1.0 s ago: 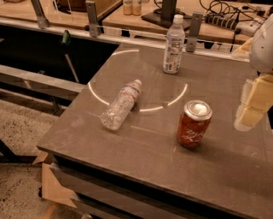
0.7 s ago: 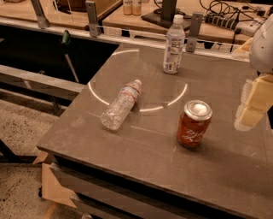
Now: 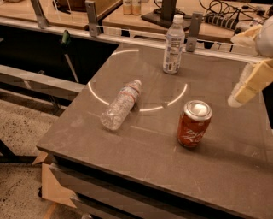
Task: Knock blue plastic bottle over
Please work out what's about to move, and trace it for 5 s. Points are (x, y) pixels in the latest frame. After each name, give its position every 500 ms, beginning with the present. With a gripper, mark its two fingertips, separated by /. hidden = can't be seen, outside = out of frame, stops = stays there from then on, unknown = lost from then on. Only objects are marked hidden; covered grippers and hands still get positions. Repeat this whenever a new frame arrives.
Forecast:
blue-labelled plastic bottle: (174, 46) (174, 46) (174, 46) (174, 46) (174, 46) (174, 46) (174, 46) (173, 46) (173, 46) (173, 38) (175, 23)
robot gripper: (232, 103)/(233, 39) (217, 84)/(226, 37) (200, 69)/(215, 47) (197, 66)/(213, 47) (192, 68)/(212, 48) (182, 62)/(203, 43) (169, 57)/(192, 39) (161, 53)/(181, 38) (161, 47)/(171, 39) (162, 40)/(170, 33) (163, 28)/(170, 21)

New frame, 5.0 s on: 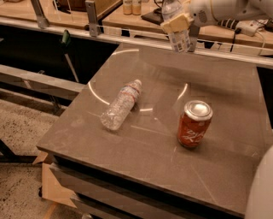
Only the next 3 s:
blue-labelled plastic bottle: (175, 23) (171, 35) (170, 48) (169, 63) (168, 70) (166, 75) (164, 85)
robot gripper: (163, 28)/(170, 21) (160, 42)/(167, 33) (160, 56)/(166, 45) (161, 70)/(166, 59) (160, 78)/(164, 66) (158, 80)/(164, 64) (162, 77)/(168, 56)

